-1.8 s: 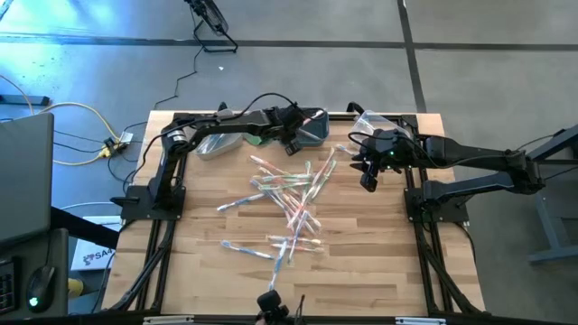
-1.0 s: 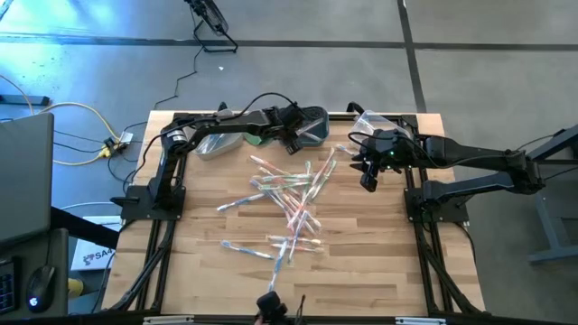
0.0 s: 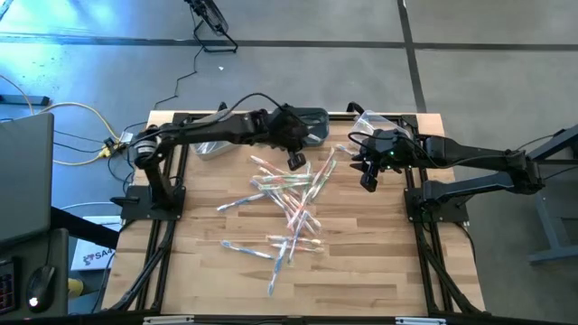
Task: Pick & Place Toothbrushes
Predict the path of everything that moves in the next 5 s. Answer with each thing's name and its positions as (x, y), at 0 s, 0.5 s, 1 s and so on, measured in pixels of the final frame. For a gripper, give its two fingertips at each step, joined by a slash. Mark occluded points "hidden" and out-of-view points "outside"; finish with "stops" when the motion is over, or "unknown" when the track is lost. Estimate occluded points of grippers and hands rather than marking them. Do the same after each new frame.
robot's left gripper: (307, 145)/(307, 145) (299, 144)/(299, 144) (281, 145)/(281, 145) (262, 149)/(262, 149) (253, 161)/(253, 161) (244, 162)/(244, 162) (241, 161)/(241, 161) stops
robot's right gripper: (350, 165)/(352, 160) (350, 165)/(352, 160) (350, 165)/(352, 160) (348, 164)/(350, 159) (348, 164)/(350, 159) (337, 166)/(338, 161) (323, 151)/(326, 147) (327, 146)/(328, 145) (319, 142)/(319, 142) (318, 164)/(318, 164) (327, 171)/(329, 170)

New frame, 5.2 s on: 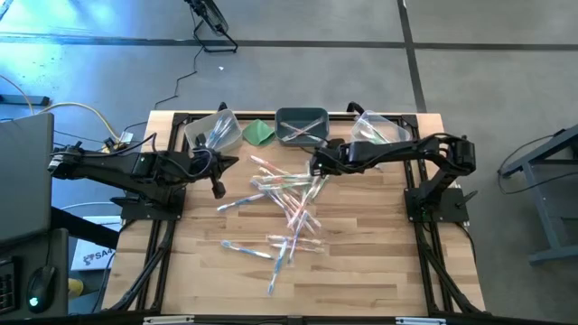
green wrapped toothbrush: (322, 181) (322, 181) (322, 181) (323, 179) (326, 179) (333, 181) (342, 178) (358, 166) (371, 148) (373, 129) (375, 129)
robot's right gripper: (326, 166)/(333, 165) (325, 171)/(333, 171) (324, 178)/(331, 177) (324, 181)/(331, 180) (327, 183)/(330, 183) (334, 183)/(335, 183) (339, 175)/(340, 175) (359, 165)/(359, 165) (374, 149)/(375, 149) (376, 127)/(376, 127) (377, 137)/(377, 137)

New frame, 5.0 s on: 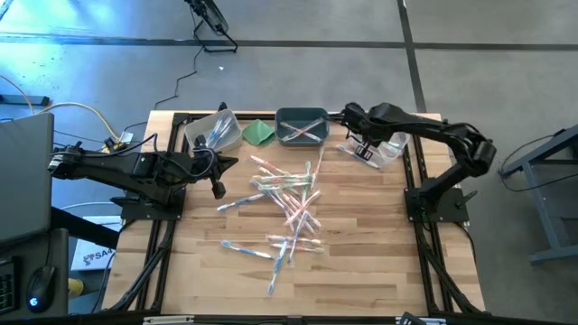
green wrapped toothbrush: (375, 129) (380, 135) (381, 136) (381, 137) (381, 137) (381, 137) (381, 137) (381, 137) (381, 137) (384, 135) (388, 132)
robot's right gripper: (377, 137)/(377, 137) (382, 138)/(382, 138) (378, 138)/(379, 136) (373, 136)/(377, 129) (366, 130)/(370, 126) (366, 133)/(371, 129) (369, 132)/(376, 124) (368, 131)/(373, 126) (370, 128)/(370, 128) (376, 120)/(376, 120) (396, 110)/(396, 110)

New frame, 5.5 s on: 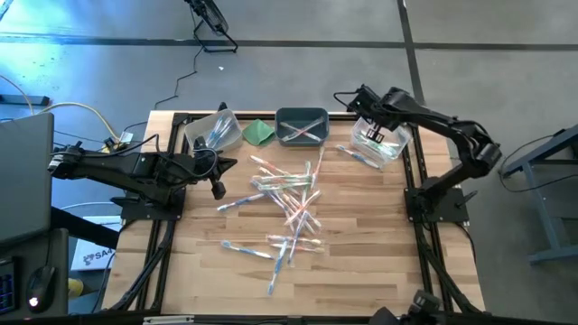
robot's right gripper: (388, 117)/(388, 117) (379, 128)/(379, 128) (377, 134)/(378, 130) (374, 134)/(376, 128) (357, 151)/(359, 147) (331, 166)/(333, 163) (310, 164)/(313, 162) (309, 161)/(310, 160) (312, 159)/(312, 159) (313, 169)/(313, 169) (312, 169)/(318, 168)

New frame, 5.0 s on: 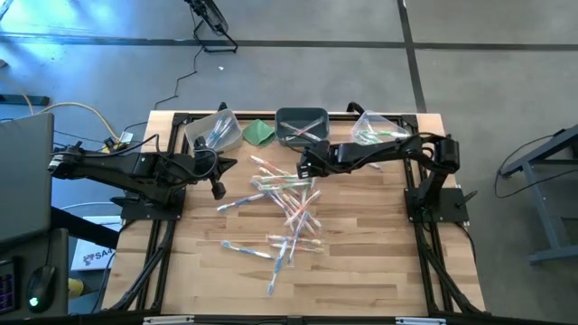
orange wrapped toothbrush: (318, 168) (318, 168) (317, 171) (317, 175) (318, 176) (318, 175) (322, 169) (327, 153) (324, 136) (312, 122) (308, 108)
robot's left gripper: (237, 161)/(237, 161) (237, 161)/(237, 161) (237, 161)/(237, 161) (237, 161)/(237, 161) (237, 161)/(237, 161) (237, 161)/(237, 161) (237, 161)/(237, 161) (239, 155)/(239, 155) (239, 148)/(239, 148) (236, 136)/(236, 136) (243, 122)/(243, 122)
robot's right gripper: (312, 169)/(318, 168) (313, 176)/(319, 175) (316, 176)/(319, 176) (319, 181)/(320, 181) (320, 179)/(321, 179) (321, 180)/(321, 180) (325, 174)/(326, 174) (334, 161)/(335, 160) (326, 141)/(327, 141) (315, 132)/(315, 132) (311, 114)/(311, 113)

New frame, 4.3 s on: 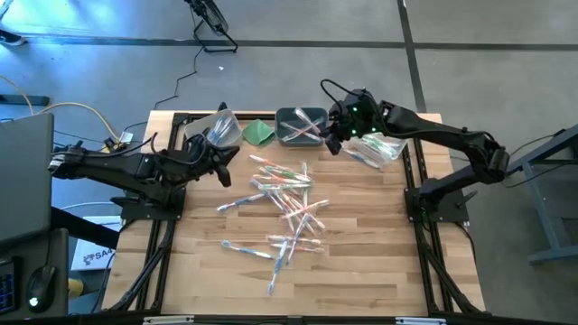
orange wrapped toothbrush: (315, 129) (307, 110) (310, 105) (310, 101) (308, 101) (306, 102) (303, 109) stops
robot's left gripper: (239, 147)/(239, 147) (237, 126)/(237, 126) (259, 116)/(259, 116) (270, 111)/(270, 111) (268, 105)/(268, 106) (274, 102)/(276, 105) (290, 100)/(291, 104) (301, 101)/(302, 105) stops
robot's right gripper: (319, 135)/(319, 135) (310, 117)/(310, 116) (313, 111)/(313, 111) (311, 107)/(312, 107) (310, 109)/(310, 108) (307, 109)/(308, 109) (304, 116)/(305, 115) (304, 116)/(304, 116) (305, 116)/(305, 115) (305, 117)/(305, 117) (308, 119)/(311, 114)

